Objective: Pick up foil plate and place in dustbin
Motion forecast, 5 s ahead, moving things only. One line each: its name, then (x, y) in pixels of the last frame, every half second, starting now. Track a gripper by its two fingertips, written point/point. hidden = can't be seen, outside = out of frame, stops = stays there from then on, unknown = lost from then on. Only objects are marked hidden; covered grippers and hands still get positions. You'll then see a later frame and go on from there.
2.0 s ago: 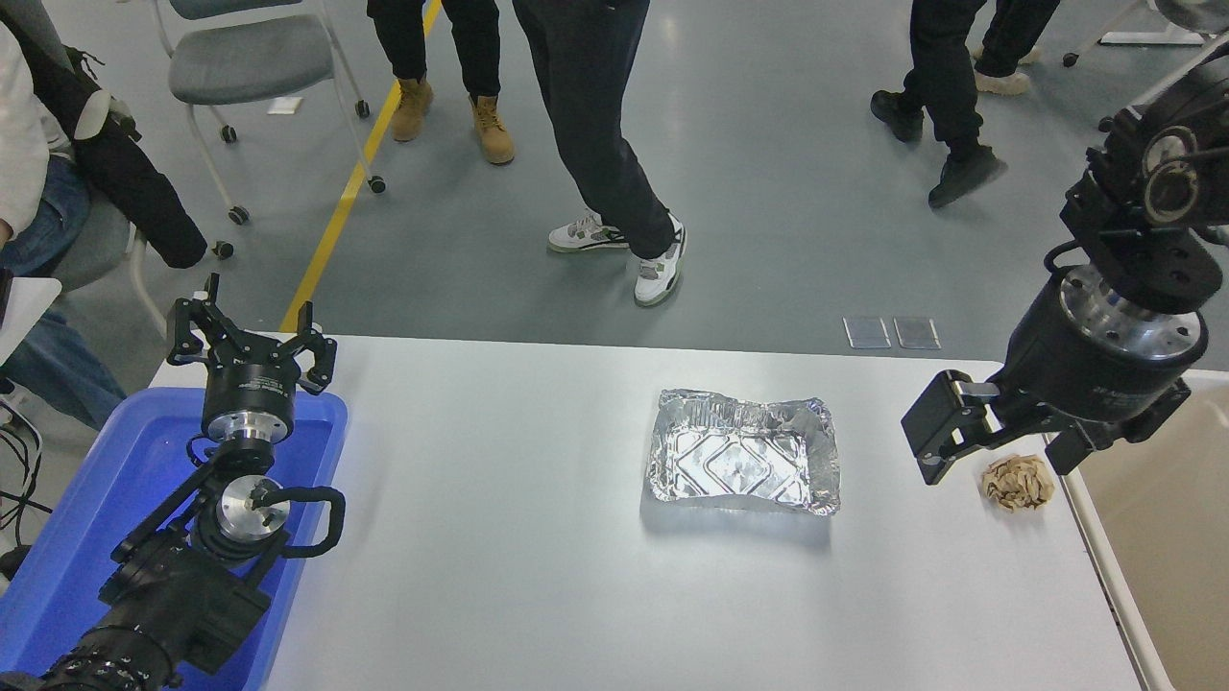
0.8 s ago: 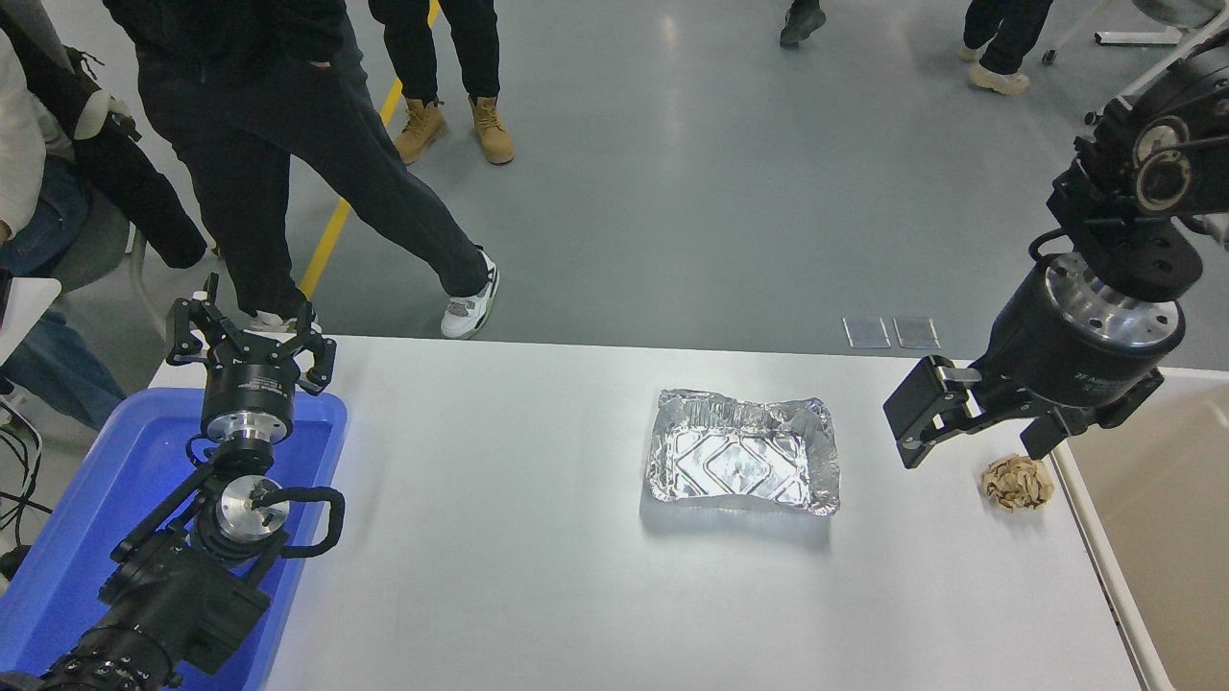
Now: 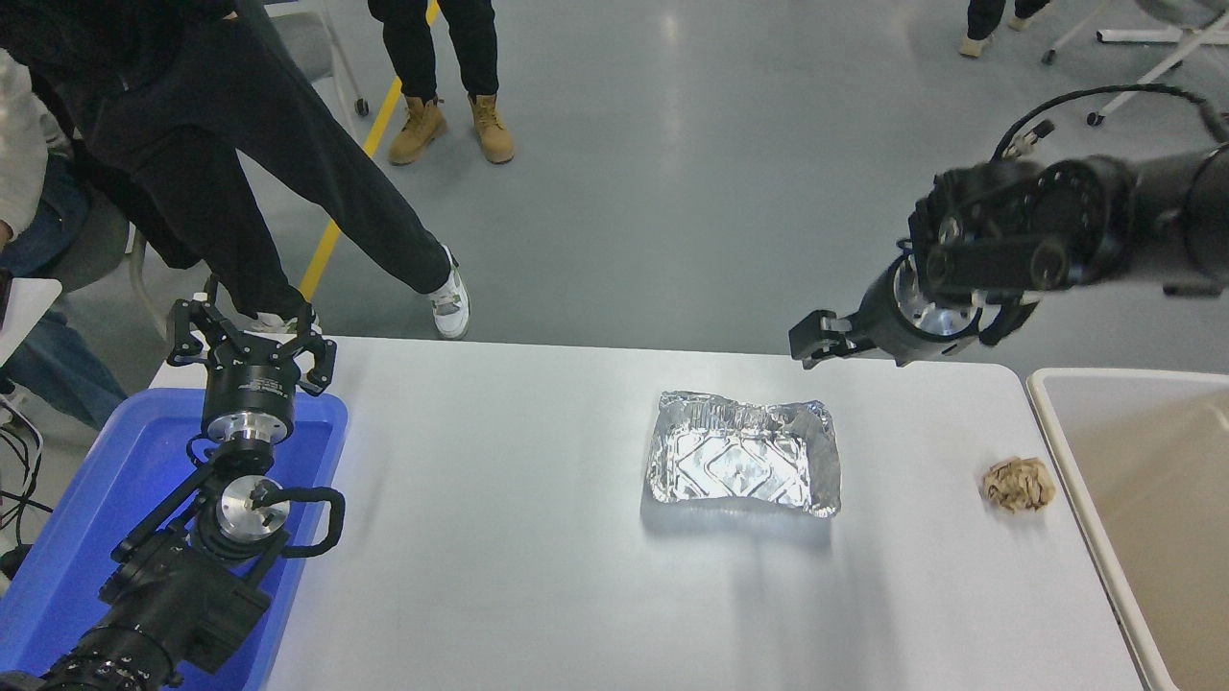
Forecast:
silver foil tray: (743, 453) (743, 453) (743, 453) (743, 453) (743, 453) (739, 452) (741, 436) (763, 389) (803, 287) (882, 172) (1088, 82)
robot's right gripper: (819, 357)/(905, 355) (801, 389)/(876, 385) (802, 439)/(873, 434) (798, 443)/(866, 439) (797, 452)/(851, 450) (818, 456)/(818, 456) (818, 451)/(818, 451) (848, 391)/(848, 391) (897, 281)/(897, 281) (993, 176)/(993, 176) (1225, 124)/(1225, 124)

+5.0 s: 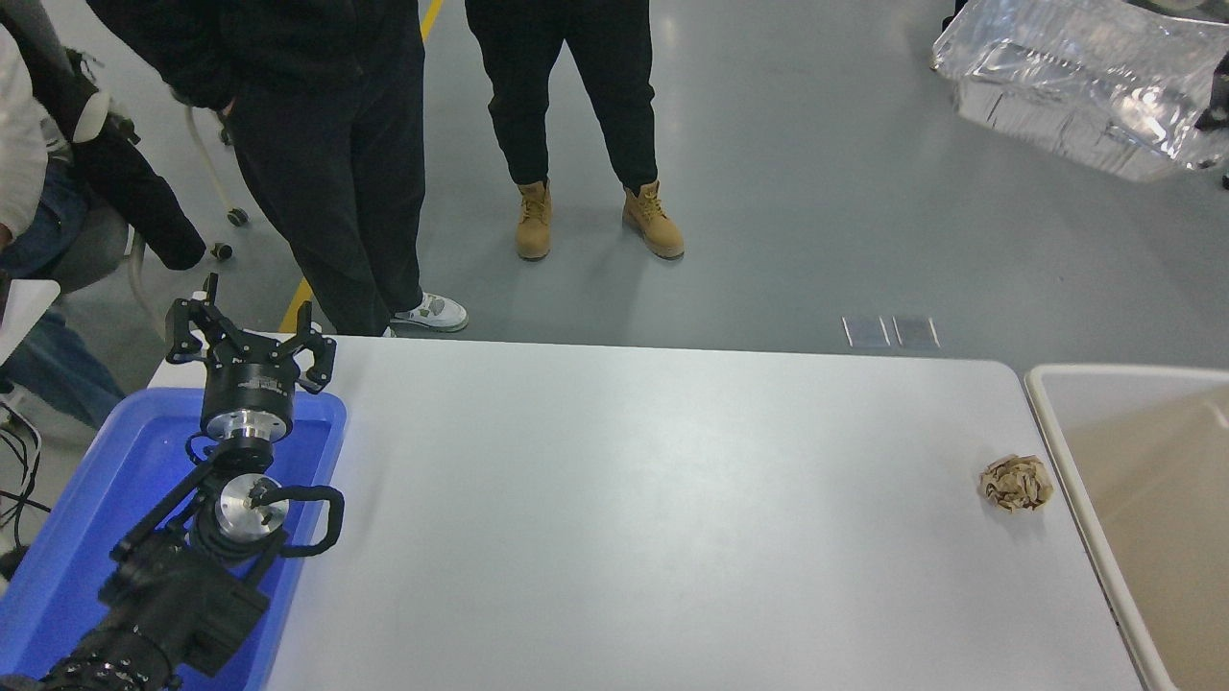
silver foil tray: (1085, 83) (1222, 73) (1225, 217) (1213, 430) (1204, 484) hidden hidden hidden hidden hidden hidden
robot's right gripper: (1220, 123)/(1220, 123) outside outside outside outside outside outside (1153, 169)/(1191, 245) (1033, 100)/(1093, 165) (954, 103)/(1044, 140) (838, 195)/(939, 202)

